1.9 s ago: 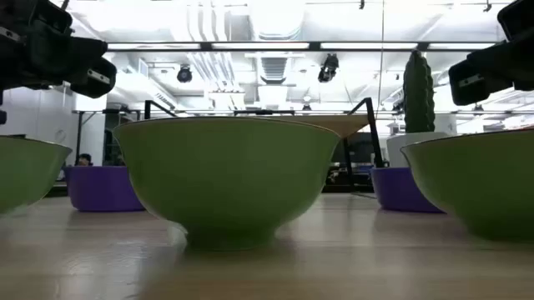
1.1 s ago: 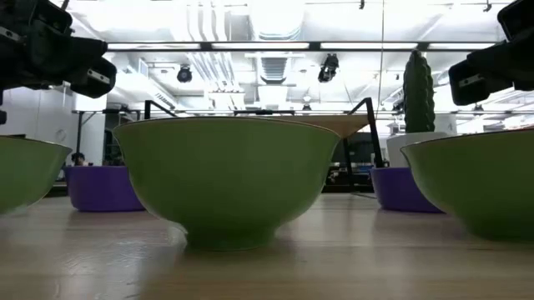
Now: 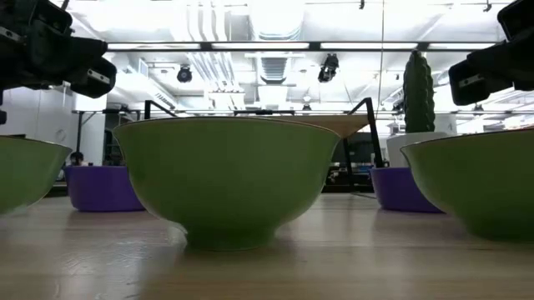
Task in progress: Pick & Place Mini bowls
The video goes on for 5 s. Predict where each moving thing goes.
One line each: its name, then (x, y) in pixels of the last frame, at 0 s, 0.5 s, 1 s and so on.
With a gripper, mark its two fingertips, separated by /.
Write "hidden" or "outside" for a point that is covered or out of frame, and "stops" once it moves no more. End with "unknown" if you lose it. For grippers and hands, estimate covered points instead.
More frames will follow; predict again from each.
green ceramic bowl: (511, 184) (511, 184) (511, 184) (511, 184) (511, 184) (511, 184) (511, 184) (511, 184) (512, 178) (509, 162) (471, 120)
robot's left gripper: (99, 53)/(99, 53) (99, 53)/(99, 53) (99, 53)/(99, 53) (99, 53)/(99, 53) (114, 52)/(114, 52) (114, 44)/(114, 44) (108, 30)/(108, 30) (103, 27)/(103, 27) stops
robot's right gripper: (472, 59)/(472, 59) (469, 30)/(469, 30) (486, 0)/(486, 0) outside outside outside outside outside outside outside outside

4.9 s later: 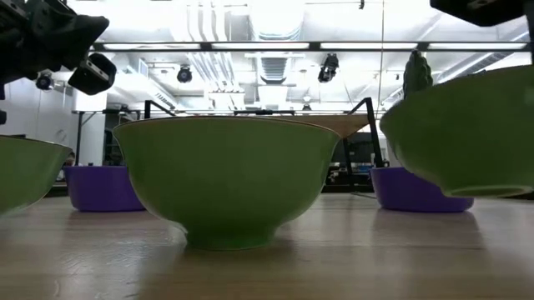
green ceramic bowl: (482, 131) (424, 77) (348, 40) (316, 52) (314, 82) (317, 104) stops
robot's left gripper: (103, 29)/(103, 29) (103, 29)/(103, 29) (103, 33)/(103, 33) (103, 33)/(103, 33) (103, 33)/(103, 33) (103, 34)/(103, 34) (103, 33)/(103, 33) (103, 33)/(103, 33) (103, 37)/(103, 37) (103, 36)/(103, 36) (115, 35)/(113, 32)
robot's right gripper: outside (461, 51)/(460, 51) (356, 20)/(356, 20) (314, 37)/(314, 37) (305, 76)/(305, 76) (314, 102)/(314, 102) (313, 101)/(313, 101) (316, 96)/(317, 96) (318, 75)/(318, 74) (335, 53)/(333, 56) (425, 86)/(413, 89)

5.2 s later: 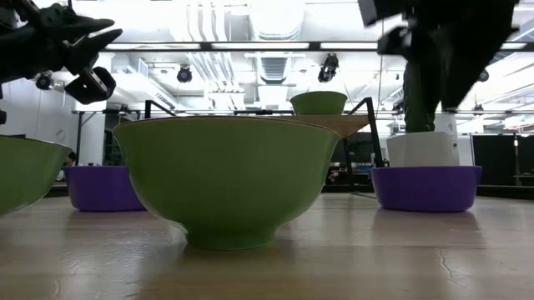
purple plastic bowl: (426, 189) (426, 189) (426, 189) (426, 189) (424, 188) (392, 156) (351, 109) (309, 60) (270, 19) (255, 35) (255, 72)
robot's left gripper: (116, 36)/(112, 30) (117, 36)/(112, 30) (117, 36)/(112, 30) (117, 36)/(112, 30) (120, 38)/(116, 33) (120, 39)/(116, 33) (120, 39)/(116, 33) (120, 39)/(116, 34) (120, 41)/(116, 35) (121, 42)/(117, 37) (121, 47)/(117, 42)
robot's right gripper: (448, 116)/(432, 116) (453, 155)/(438, 153) (455, 171)/(441, 167) (459, 182)/(449, 179) (451, 177)/(450, 177) (417, 142)/(417, 142) (365, 77)/(365, 77) (328, 43)/(328, 43) outside (255, 17)/(255, 17) (258, 65)/(258, 65)

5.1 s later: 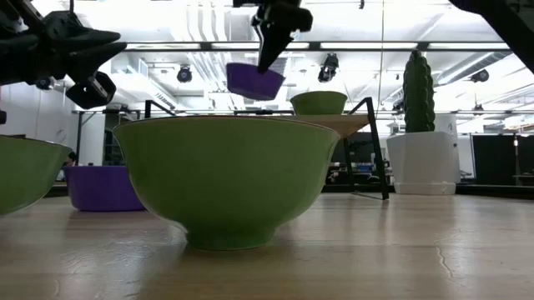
purple plastic bowl: (255, 81) (257, 94) (258, 96) (257, 101) (256, 107) (255, 110) stops
robot's left gripper: (121, 50)/(117, 44) (121, 57)/(117, 51) (121, 57)/(117, 52) (121, 57)/(117, 51) (120, 58)/(117, 52) (120, 64)/(117, 58) (123, 69)/(120, 63) (127, 51)/(122, 42) (131, 44)/(120, 28) (138, 57)/(128, 42) (147, 79)/(140, 68)
robot's right gripper: (260, 72)/(260, 72) (261, 83)/(261, 83) (260, 85)/(260, 85) (263, 95)/(263, 95) (260, 97)/(260, 97) (262, 98)/(261, 97) (266, 51)/(266, 51) outside outside outside outside

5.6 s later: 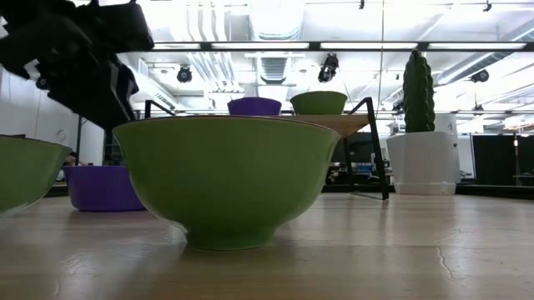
purple plastic bowl: (116, 188) (116, 188) (117, 188) (129, 173) (158, 135) (212, 61) (241, 62) (252, 93) (251, 99) stops
robot's left gripper: (141, 136)/(136, 135) (140, 154)/(134, 155) (139, 171)/(133, 174) (134, 171)/(134, 171) (157, 107)/(157, 107) (221, 30)/(221, 30) (250, 44)/(250, 44) (264, 77)/(264, 77) (261, 86)/(261, 86) (260, 86)/(262, 85) (261, 71)/(264, 71)
robot's right gripper: outside outside outside outside outside outside outside (494, 14)/(482, 19) (507, 17)/(494, 22) (519, 6)/(505, 13) (519, 6)/(504, 13)

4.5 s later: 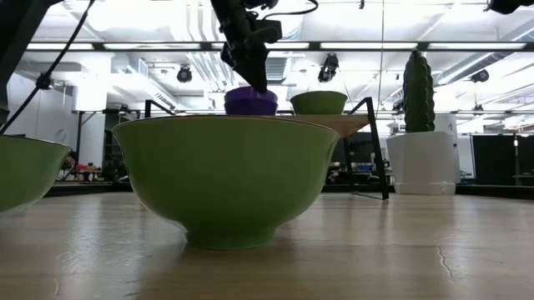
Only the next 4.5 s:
robot's left gripper: (260, 86)/(262, 85) (261, 71)/(264, 71) (248, 84)/(250, 85) (245, 68)/(248, 69) (232, 47)/(230, 45) (192, 99)/(185, 98) (198, 134)/(188, 134) (201, 149)/(191, 150) (209, 161)/(200, 163) (212, 174)/(204, 176)
robot's right gripper: (519, 6)/(505, 13) (519, 6)/(504, 13) (518, 5)/(503, 12) (518, 6)/(503, 12) (521, 1)/(506, 8) outside/(508, 7) outside/(507, 5) outside/(507, 4) outside/(507, 3) outside/(507, 0)

